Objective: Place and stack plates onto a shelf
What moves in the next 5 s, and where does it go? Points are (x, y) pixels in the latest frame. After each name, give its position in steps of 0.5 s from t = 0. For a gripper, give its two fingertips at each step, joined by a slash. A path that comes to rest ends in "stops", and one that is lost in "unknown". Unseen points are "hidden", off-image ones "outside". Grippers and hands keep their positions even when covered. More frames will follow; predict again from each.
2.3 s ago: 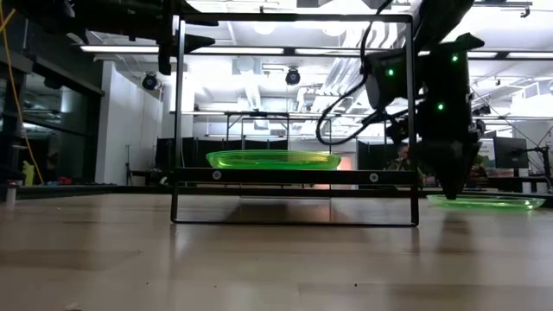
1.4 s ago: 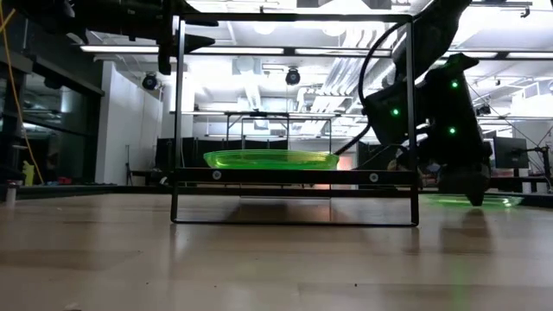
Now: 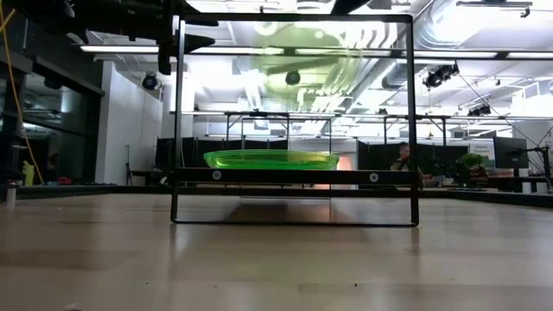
translucent green plate: (307, 60) (287, 98) (276, 123) (260, 126) (259, 145) (262, 157) (262, 157) (262, 157) (271, 156) (278, 157) (280, 158)
robot's left gripper: (215, 40)/(218, 25) (215, 40)/(218, 25) (215, 41)/(218, 25) (215, 41)/(218, 25) (215, 41)/(218, 26) (215, 47)/(218, 33) (216, 58)/(217, 47) (184, 134)/(184, 134) (199, 162)/(199, 162) (217, 151)/(217, 151) (207, 159)/(207, 159)
robot's right gripper: (336, 19)/(336, 19) (339, 80)/(339, 80) (330, 83)/(330, 83) (313, 96)/(313, 96) (314, 98)/(292, 92) (358, 107)/(340, 109) (440, 133)/(439, 133) (410, 105)/(410, 105) (409, 104)/(409, 104) (406, 103)/(406, 103) (404, 103)/(404, 103)

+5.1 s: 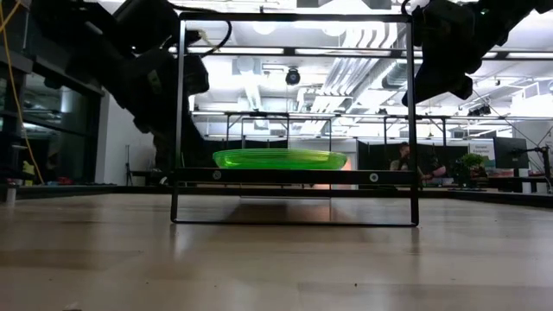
translucent green plate: (280, 158) (280, 158) (280, 158) (280, 158) (280, 158) (300, 159) stops
translucent green plate: (280, 161) (280, 161) (280, 161) (280, 161) (280, 161) (300, 162) stops
robot's left gripper: (210, 158)/(210, 158) (215, 157)/(215, 157) (219, 157)/(219, 157) (224, 153)/(224, 153) (211, 162)/(211, 162) (229, 164)/(229, 164) (230, 117)/(230, 117) (226, 25)/(226, 25) (176, 38)/(176, 38) (157, 62)/(157, 62) (157, 66)/(157, 66)
robot's right gripper: (404, 103)/(404, 103) (404, 103)/(404, 103) (402, 103)/(402, 103) (402, 103)/(402, 103) (402, 103)/(402, 103) (402, 103)/(402, 103) (384, 83)/(384, 83) (381, 76)/(381, 76) (376, 63)/(376, 63) (378, 57)/(378, 57) (399, 43)/(399, 43)

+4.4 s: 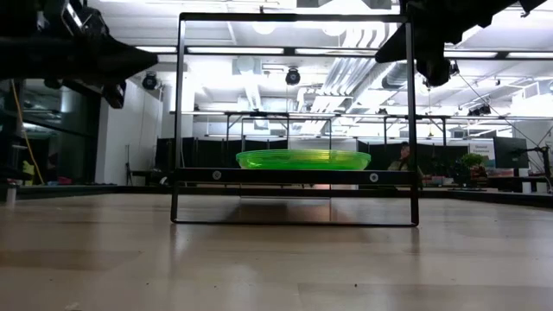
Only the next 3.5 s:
robot's left gripper: (160, 60)/(160, 60) (157, 66)/(157, 65) (144, 51)/(144, 51) (142, 71)/(142, 71) stops
robot's right gripper: (377, 59)/(377, 59) (390, 42)/(390, 42) (432, 43)/(432, 43) (428, 77)/(428, 77) (434, 63)/(434, 63) (431, 59)/(431, 59) (431, 65)/(431, 65) (431, 65)/(431, 65)

